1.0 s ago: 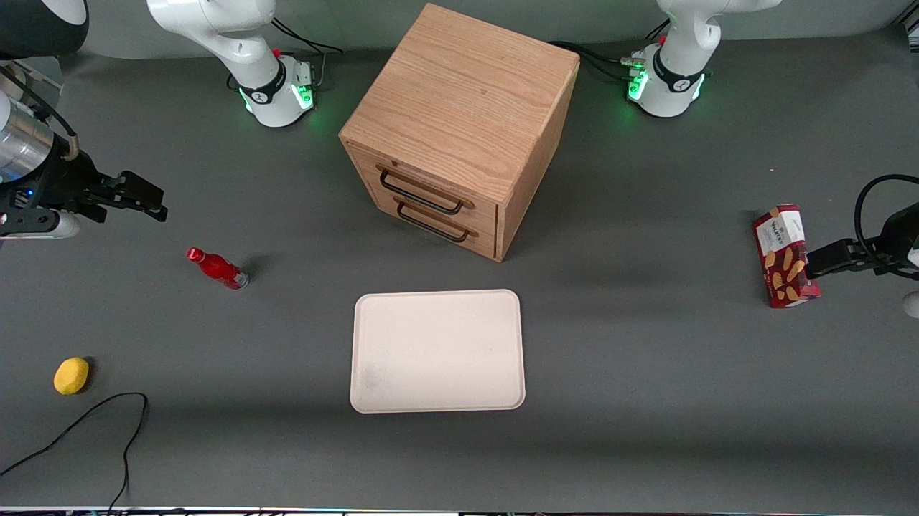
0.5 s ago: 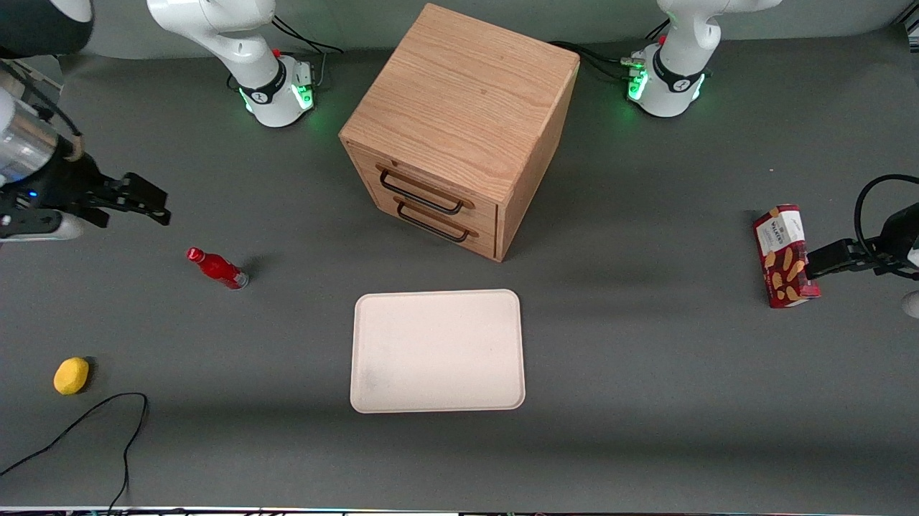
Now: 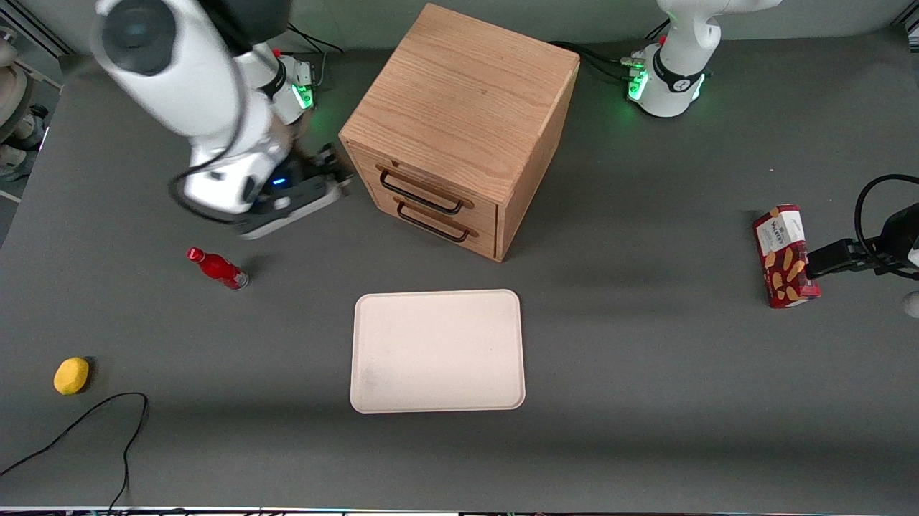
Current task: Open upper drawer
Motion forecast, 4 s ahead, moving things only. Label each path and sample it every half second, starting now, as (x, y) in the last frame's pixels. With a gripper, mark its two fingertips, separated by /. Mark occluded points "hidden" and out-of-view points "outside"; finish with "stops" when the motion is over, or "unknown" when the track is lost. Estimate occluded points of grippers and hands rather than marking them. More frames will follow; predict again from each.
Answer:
upper wooden drawer with black handle: (451, 142) (451, 142) (451, 142) (451, 142) (448, 147) (434, 172) (414, 209) (401, 233) (392, 248)
left gripper: (349, 181)/(332, 151) (418, 150)/(397, 130) (429, 169)/(409, 151) (437, 184)/(417, 169) (424, 194)/(409, 183) (398, 222)/(386, 212) (360, 259)/(347, 248) (329, 287)/(311, 270) (310, 305)/(289, 284)

